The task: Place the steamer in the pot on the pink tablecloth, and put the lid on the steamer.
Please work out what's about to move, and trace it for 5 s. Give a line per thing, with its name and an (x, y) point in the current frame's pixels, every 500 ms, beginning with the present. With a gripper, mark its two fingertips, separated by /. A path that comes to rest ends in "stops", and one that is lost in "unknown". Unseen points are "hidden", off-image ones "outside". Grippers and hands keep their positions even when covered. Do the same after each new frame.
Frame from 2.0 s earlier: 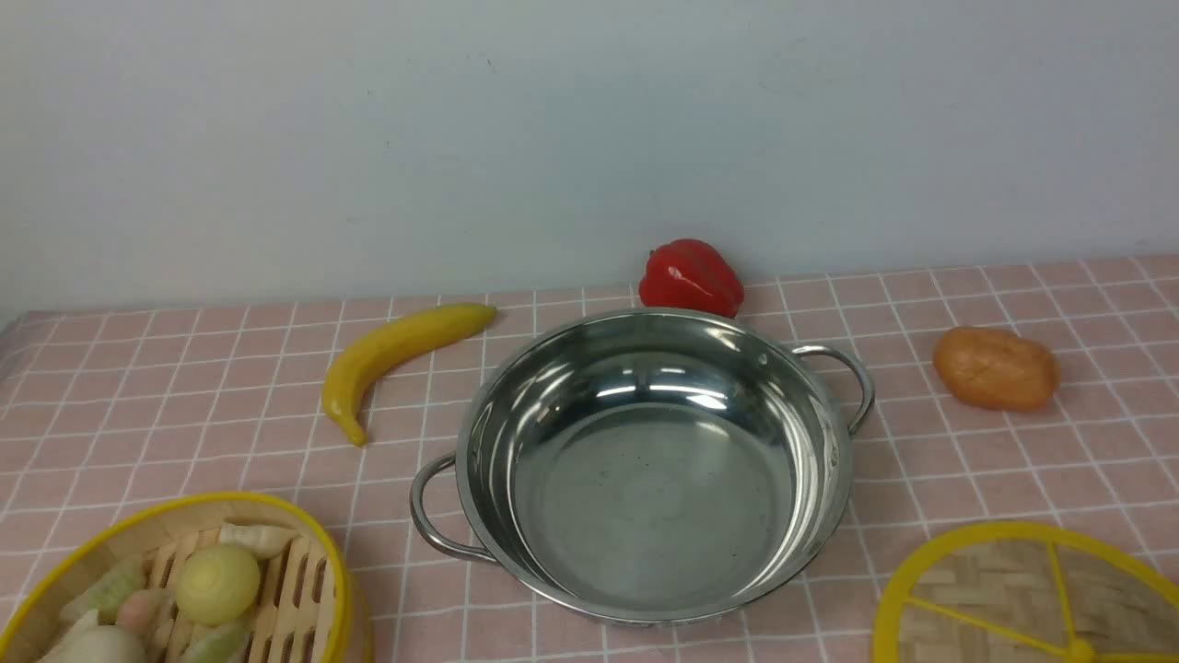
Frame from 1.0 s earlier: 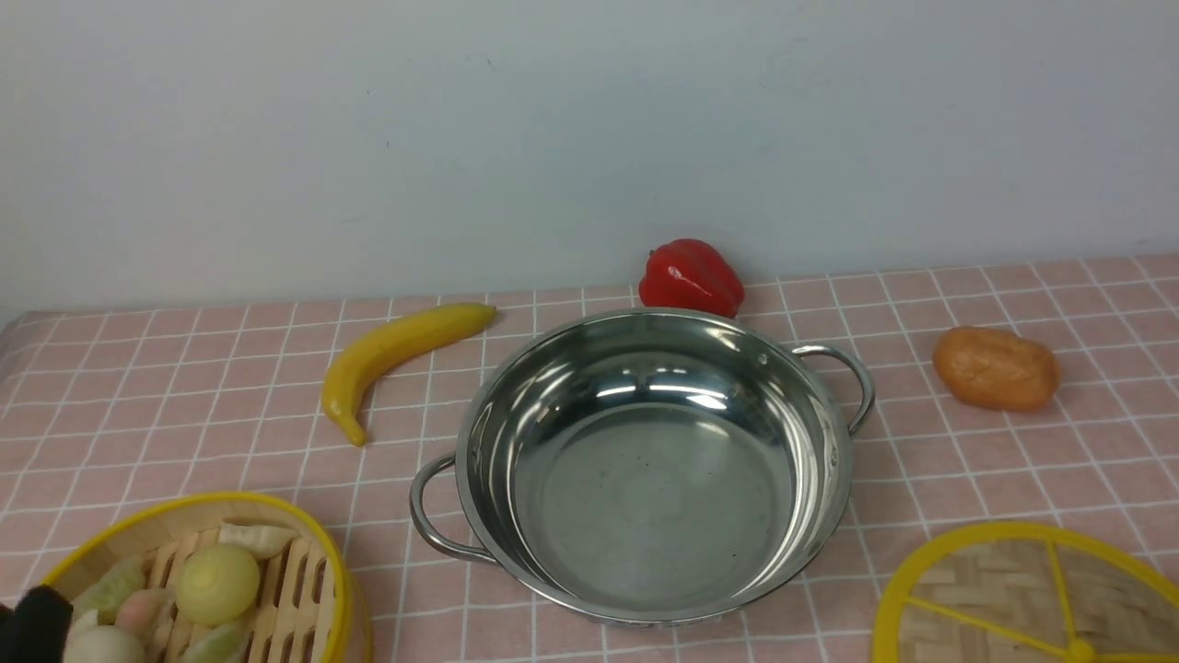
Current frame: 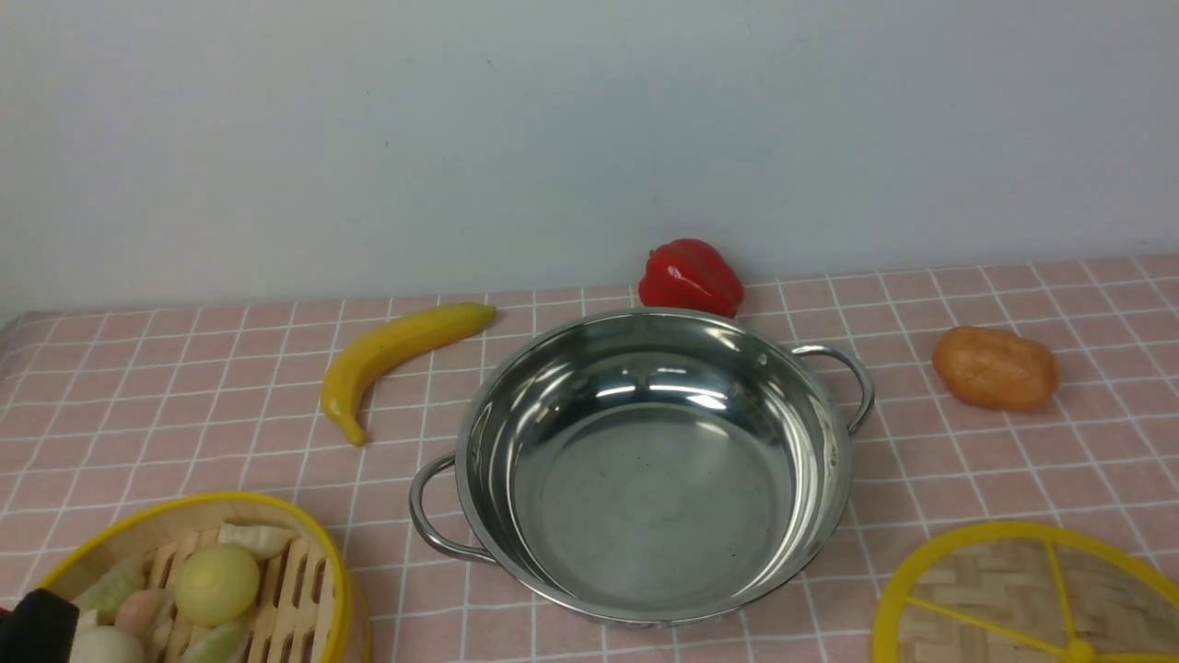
bamboo steamer basket with food: (181, 622) (181, 622) (181, 622) (181, 622) (181, 622) (174, 578) (369, 430) (601, 326) (635, 410) (655, 456) (656, 460)
robot's left gripper: (27, 622)/(63, 608) (47, 586)/(96, 575) (222, 618)/(257, 642) (265, 620)/(296, 640) (329, 657)/outside outside (339, 429)/(344, 435) (661, 477)/(663, 486) (661, 560)/(663, 567) (662, 517)/(680, 570) (602, 331)/(642, 394)
robot's right gripper: outside outside outside (1039, 354)/(1082, 343) (982, 393)/(1026, 374) (982, 389)/(1027, 366) (978, 380)/(1025, 356) (977, 378)/(1024, 354) (977, 378)/(1024, 354) (977, 378)/(1024, 352) (987, 383)/(1034, 357)

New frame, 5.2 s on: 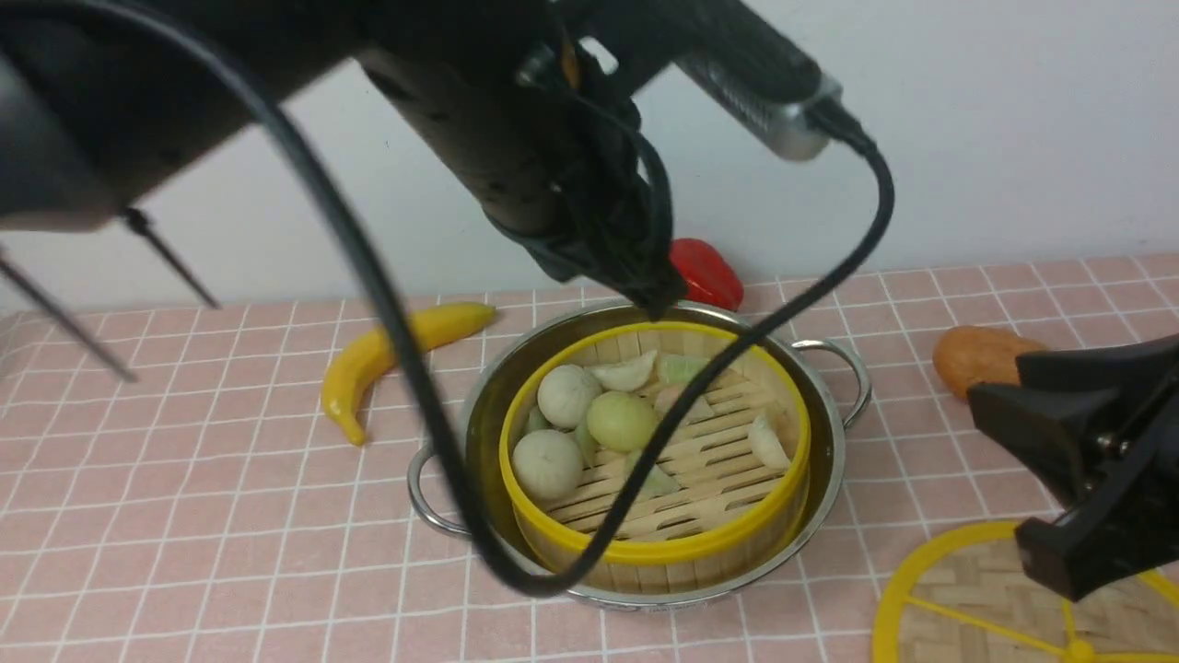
robot's left gripper: (594, 243)/(616, 268) (493, 40)/(493, 40) (460, 58)/(465, 61) (106, 500)/(115, 502) (70, 648)/(87, 649) (75, 656)/(96, 657) outside outside stops
robot's right gripper: (999, 389)/(1046, 364) (1000, 391)/(1048, 365) (994, 388)/(1042, 363) (993, 388)/(1040, 363) (993, 388)/(1040, 363) (981, 390)/(1028, 366) (973, 386)/(1020, 362) (972, 385)/(1018, 361) (933, 361)/(978, 340) (1177, 546)/outside (1142, 607)/outside

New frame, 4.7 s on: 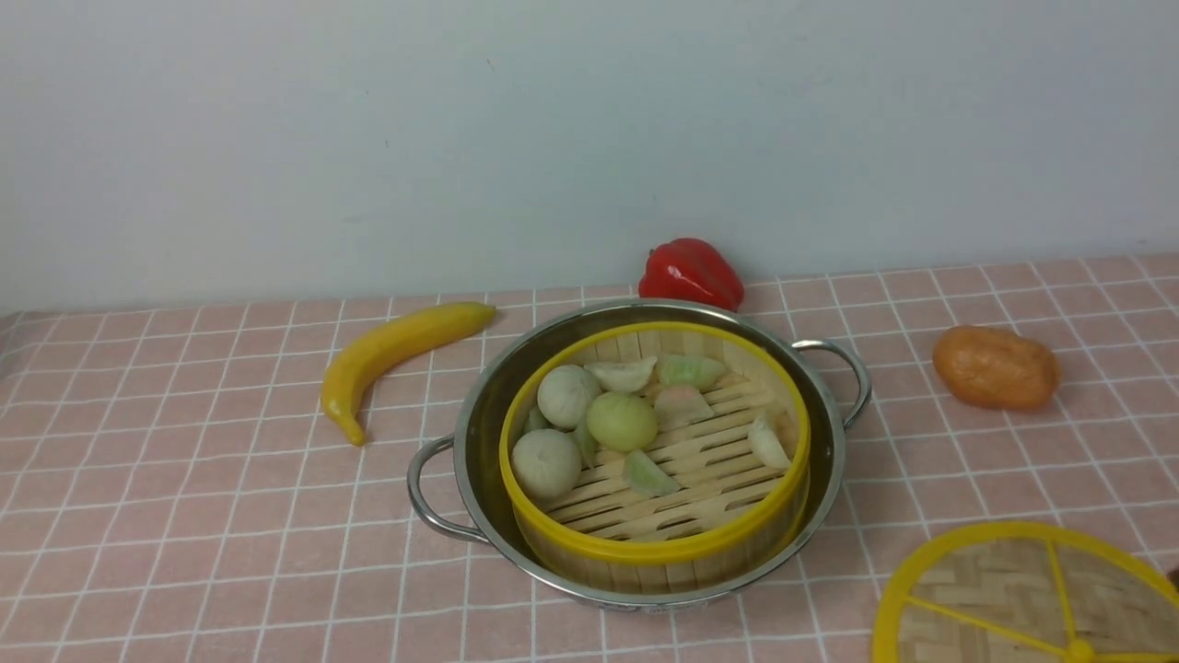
woven lid with yellow rim: (1054, 648) (1054, 648) (1054, 648) (1054, 648) (1054, 648) (1077, 560) (889, 380) (725, 372) (643, 385) (676, 320) (675, 345)
robot's right gripper: outside (1061, 618)/(1109, 606) (1060, 614)/(1105, 610) (1067, 658)/(1110, 649) outside/(1104, 657) (1120, 614)/(1151, 609) (913, 319)/(936, 309) (706, 304)/(715, 284) (658, 354)/(668, 333) (709, 281)/(731, 267) (773, 333)/(795, 318)

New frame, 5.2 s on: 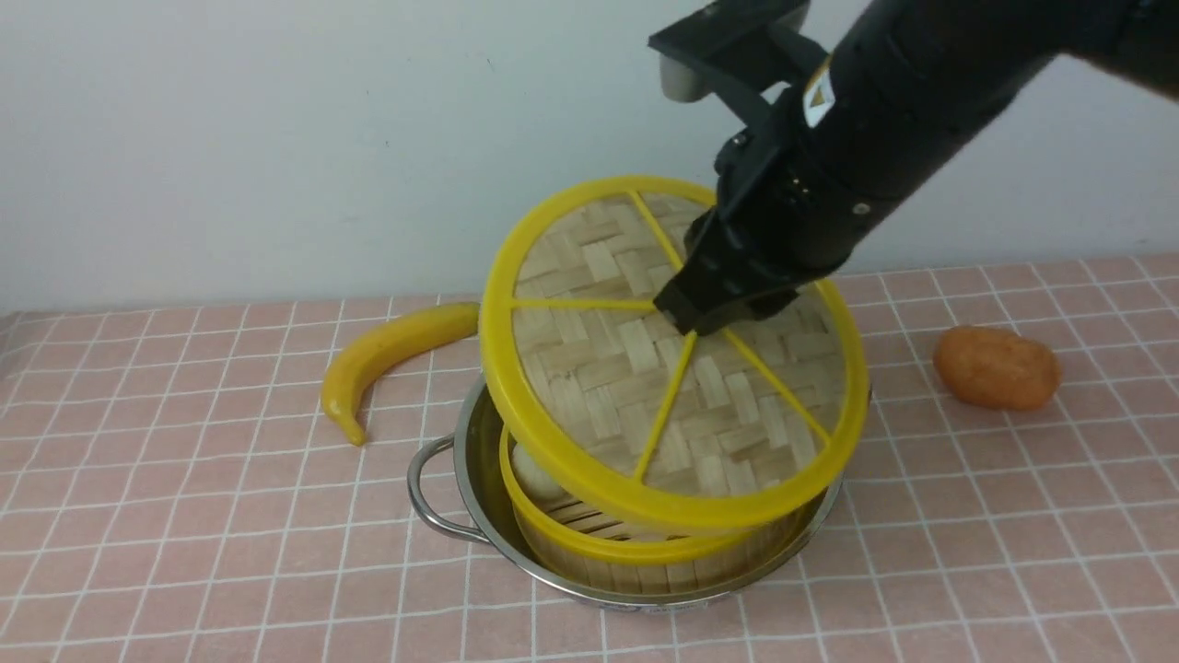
woven lid with yellow rim: (674, 355) (656, 368) (652, 383) (652, 399) (650, 407) (648, 408) (641, 417) (639, 431) (638, 445) (651, 439) (652, 437)
robot's right gripper: (704, 314)/(725, 299) (656, 336)/(675, 322) (671, 362)/(688, 347) (664, 371)/(680, 356) (659, 369)/(674, 353) (659, 369)/(674, 353) (642, 369)/(666, 343) (611, 368)/(646, 336) (610, 408)/(630, 390) (649, 395)/(662, 380) (646, 392)/(660, 377)

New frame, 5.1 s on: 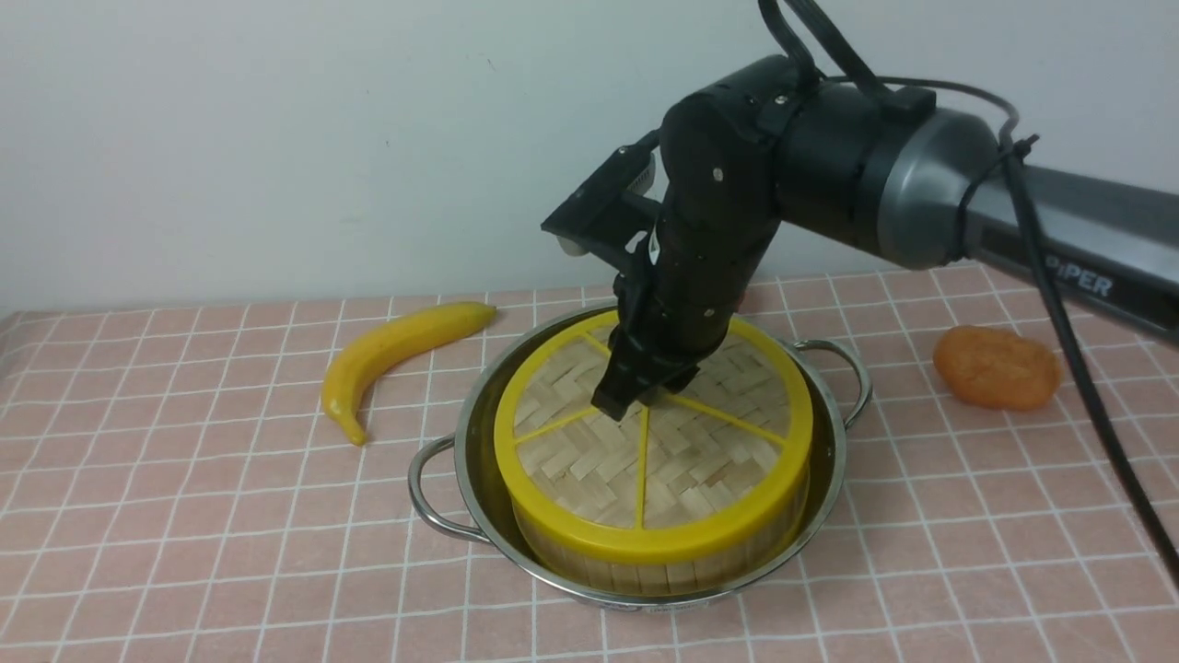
woven lid with yellow rim: (652, 436) (654, 413) (649, 405) (641, 398) (641, 408) (649, 428) (647, 426) (655, 432) stops
robot's right gripper: (646, 389)/(660, 374) (645, 368)/(659, 353) (638, 373)/(652, 359) (645, 361)/(659, 346) (629, 352)/(645, 337) (662, 366)/(676, 353) (641, 363)/(656, 351) (649, 389)/(663, 377) (648, 389)/(661, 376) (645, 385)/(656, 371) (641, 386)/(650, 371)

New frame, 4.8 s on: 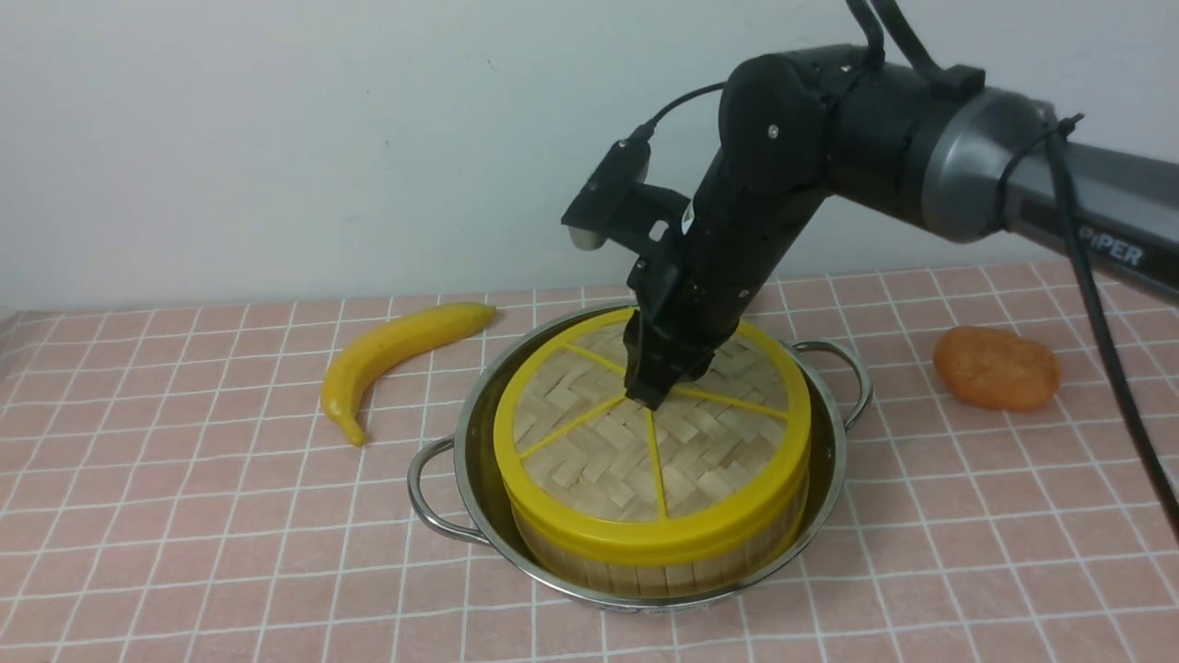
robot's right gripper: (642, 386)/(651, 371) (639, 388)/(651, 367) (630, 353)/(668, 298) (635, 172)/(635, 172) (714, 197)/(716, 195) outside outside outside outside outside outside

